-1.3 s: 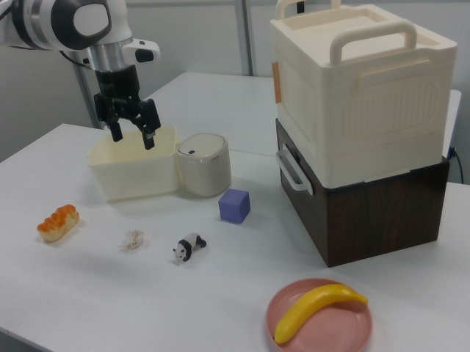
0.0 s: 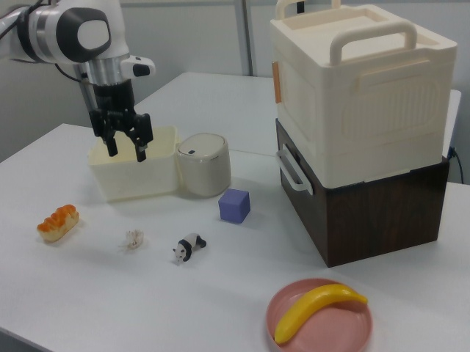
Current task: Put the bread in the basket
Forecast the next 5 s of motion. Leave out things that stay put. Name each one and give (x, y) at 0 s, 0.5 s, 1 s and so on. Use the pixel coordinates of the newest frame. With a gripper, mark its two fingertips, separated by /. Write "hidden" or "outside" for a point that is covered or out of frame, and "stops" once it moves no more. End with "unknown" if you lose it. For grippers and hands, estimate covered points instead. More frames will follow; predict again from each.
bread loaf: (58, 223) (58, 223) (58, 223) (59, 220) (62, 207) (65, 194) (81, 182) (105, 170) (129, 158) (140, 191) (147, 229)
crumpled paper ball: (133, 239) (133, 239) (133, 239) (133, 239) (133, 239) (133, 239) (133, 239) (133, 239) (133, 239) (124, 259) (113, 281)
gripper: (143, 160)/(116, 156) (139, 173)/(113, 169) (94, 202)/(69, 199) (58, 212)/(37, 208) (64, 223)/(45, 220) (63, 220)/(57, 219) (95, 157)/(92, 155) (131, 150)/(130, 148) (134, 157)/(131, 141) (130, 153)/(125, 131) (127, 161)/(117, 142)

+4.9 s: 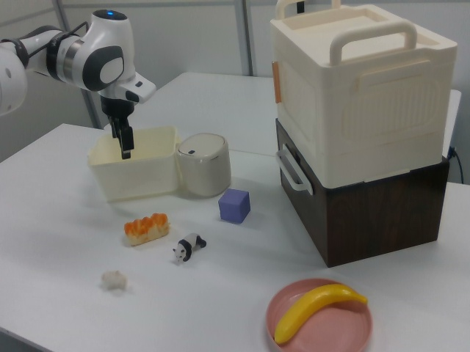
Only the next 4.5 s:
bread loaf: (147, 229) (147, 229) (147, 229) (146, 229) (126, 198) (121, 179) (129, 168) (137, 158) hidden hidden
gripper: (127, 158)/(119, 139) (140, 176)/(125, 159) (153, 212)/(136, 198) (157, 235)/(141, 223) (146, 224)/(139, 220) (113, 153)/(111, 150) (140, 145)/(139, 141) (143, 166)/(141, 153) (141, 158)/(135, 137) (141, 172)/(122, 161)

